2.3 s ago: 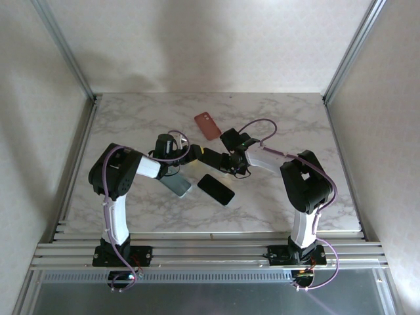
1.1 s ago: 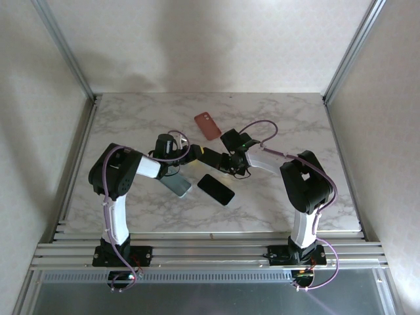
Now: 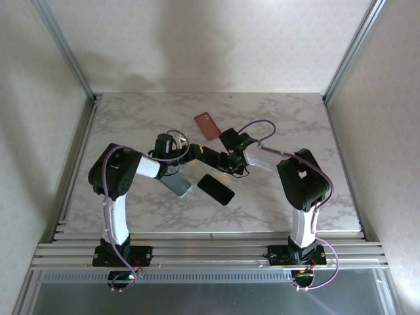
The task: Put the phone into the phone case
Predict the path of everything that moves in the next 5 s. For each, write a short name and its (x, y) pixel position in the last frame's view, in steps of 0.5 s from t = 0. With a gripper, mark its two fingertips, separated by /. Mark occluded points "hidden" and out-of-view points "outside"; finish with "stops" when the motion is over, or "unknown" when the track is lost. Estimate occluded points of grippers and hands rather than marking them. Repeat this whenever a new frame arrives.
robot's right gripper: (224, 175)/(224, 175) (220, 174)/(220, 174) (222, 177)/(222, 177) (231, 171)/(231, 171) (234, 170)/(234, 170) (233, 168)/(233, 168) (232, 169)/(232, 169) (232, 170)/(232, 170) (227, 167)/(230, 168) (229, 174)/(234, 176) (224, 172)/(229, 174)

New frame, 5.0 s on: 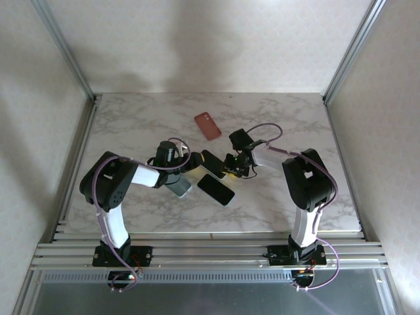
black phone in clear case: (213, 164) (205, 161) (199, 158) (195, 155) (191, 150) (185, 143) (179, 138) (178, 138) (178, 138) (177, 138) (174, 138)
robot's left gripper: (198, 161)/(203, 159) (199, 156)/(203, 154) (187, 156)/(193, 153) (186, 161)/(191, 158) (184, 150)/(190, 147) (175, 144)/(180, 140) (164, 143)/(169, 139) (163, 145)/(168, 141) (162, 146)/(167, 142) (160, 146)/(165, 142) (157, 149)/(162, 145)
robot's right gripper: (224, 172)/(229, 174) (217, 167)/(222, 169) (210, 162)/(215, 164) (208, 162)/(213, 163) (202, 158)/(207, 160) (193, 154)/(197, 156) (181, 152)/(185, 153) (182, 152)/(186, 154) (187, 137)/(191, 139) (185, 141)/(190, 143) (180, 145)/(185, 147)

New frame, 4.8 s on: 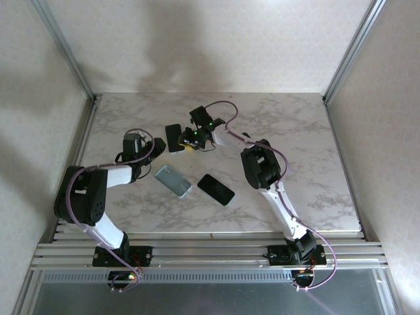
teal phone case: (173, 181) (173, 181) (173, 181) (173, 181) (174, 181) (179, 184) (184, 187) stops
robot's left gripper: (158, 147)/(163, 143) (156, 152)/(161, 147) (157, 142)/(162, 138) (157, 157)/(163, 153) (153, 173)/(161, 168) (160, 176)/(168, 171) stops
robot's right gripper: (181, 144)/(186, 146) (186, 150)/(191, 152) (195, 154)/(200, 156) (203, 165)/(208, 167) (195, 183)/(203, 183) (200, 204)/(209, 203) (204, 201)/(215, 200) (203, 194)/(222, 183) stops

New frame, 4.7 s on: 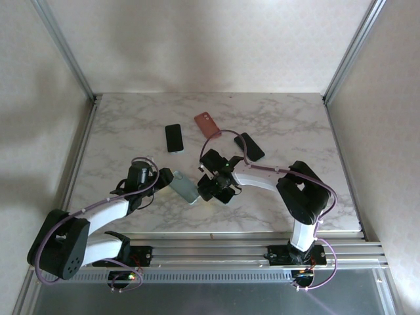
black phone: (217, 189) (217, 189) (217, 189) (218, 190) (219, 191) (220, 190) (220, 186) (222, 185) stops
robot's left gripper: (162, 178)/(170, 173) (162, 178)/(170, 173) (162, 177)/(170, 173) (162, 176)/(170, 171) (163, 174)/(171, 169) (169, 158)/(177, 155) (190, 152)/(197, 150) (209, 164)/(215, 162) (209, 171)/(214, 170) (211, 175)/(216, 174) (214, 175)/(219, 174)
robot's right gripper: (206, 194)/(223, 180) (206, 195)/(222, 183) (209, 193)/(222, 183) (210, 197)/(226, 186) (212, 198)/(224, 188) (215, 195)/(227, 186) (215, 189)/(228, 180) (217, 189)/(230, 180) stops

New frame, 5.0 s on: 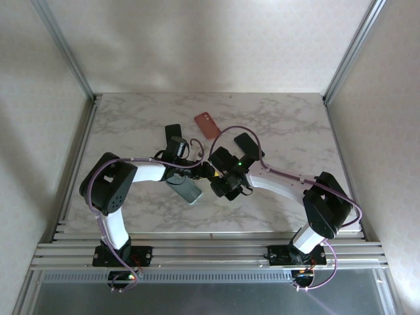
black phone: (224, 184) (225, 184) (225, 184) (226, 185) (225, 171) (223, 167) (222, 166) (221, 166) (220, 163) (222, 164) (221, 169)
robot's left gripper: (214, 175)/(219, 174) (215, 175)/(218, 175) (215, 175)/(218, 175) (218, 175)/(218, 175) (217, 164)/(217, 164) (210, 160)/(210, 160) (208, 163)/(208, 163) (209, 162)/(209, 161) (207, 161)/(208, 160) (208, 158)/(211, 155) (173, 150)/(178, 146)
robot's right gripper: (219, 189)/(231, 179) (219, 189)/(232, 180) (220, 189)/(232, 180) (221, 190)/(234, 181) (230, 180)/(250, 175) (235, 180)/(248, 187) (230, 173)/(238, 178) (228, 167)/(233, 171) (230, 167)/(231, 167) (232, 164)/(233, 165) (236, 172)/(237, 173)

